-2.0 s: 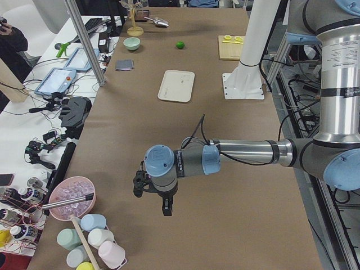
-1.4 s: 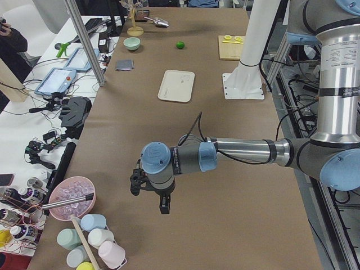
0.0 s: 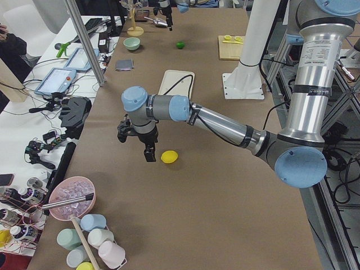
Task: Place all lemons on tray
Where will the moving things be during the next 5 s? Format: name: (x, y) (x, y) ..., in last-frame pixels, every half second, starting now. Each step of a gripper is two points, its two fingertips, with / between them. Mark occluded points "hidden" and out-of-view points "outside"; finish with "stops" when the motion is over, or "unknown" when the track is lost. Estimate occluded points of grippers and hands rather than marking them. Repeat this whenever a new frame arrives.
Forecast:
yellow lemon: (169, 157) (169, 157) (169, 157) (169, 157) (169, 157) (169, 157) (170, 157) (170, 157) (170, 145) (168, 126) (166, 104)
green lime: (180, 45) (180, 45) (180, 45) (180, 45) (180, 45) (179, 47) (177, 50) (176, 53) (175, 60) (174, 65) (173, 69)
left gripper: (151, 161)/(150, 156) (156, 154)/(155, 149) (160, 152)/(159, 147) (162, 158)/(161, 152) (162, 162)/(162, 156) (164, 163)/(164, 157) (167, 163)/(166, 156) (169, 163)/(169, 155) (168, 152)/(168, 144) (167, 131)/(166, 124) (165, 110)/(164, 103)
right gripper: (171, 31)/(170, 29) (173, 38)/(173, 35) (177, 44)/(176, 41) (180, 47)/(180, 44) (180, 48)/(180, 44) (179, 50)/(179, 46) (178, 53)/(177, 49) (176, 56)/(175, 52) (175, 62)/(174, 58) (171, 63)/(170, 59) (167, 63)/(166, 60)

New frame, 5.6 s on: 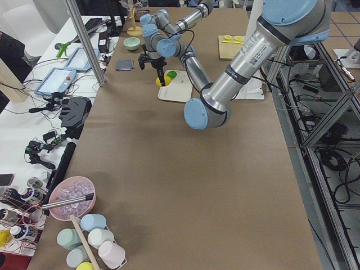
yellow lemon: (163, 81) (175, 81) (177, 85) (179, 89) stops
left gripper: (163, 86)/(162, 80) (176, 86)/(175, 79) (178, 89)/(177, 83) (180, 93)/(179, 87) (174, 102)/(173, 96) (166, 111)/(165, 106) (158, 121)/(156, 117) (154, 149)/(153, 145) (152, 176)/(151, 171) (161, 189)/(160, 184) (169, 202)/(169, 197)
right gripper: (163, 63)/(161, 60) (157, 48)/(156, 46) (164, 39)/(163, 36) (171, 29)/(171, 27) outside outside outside outside outside outside outside

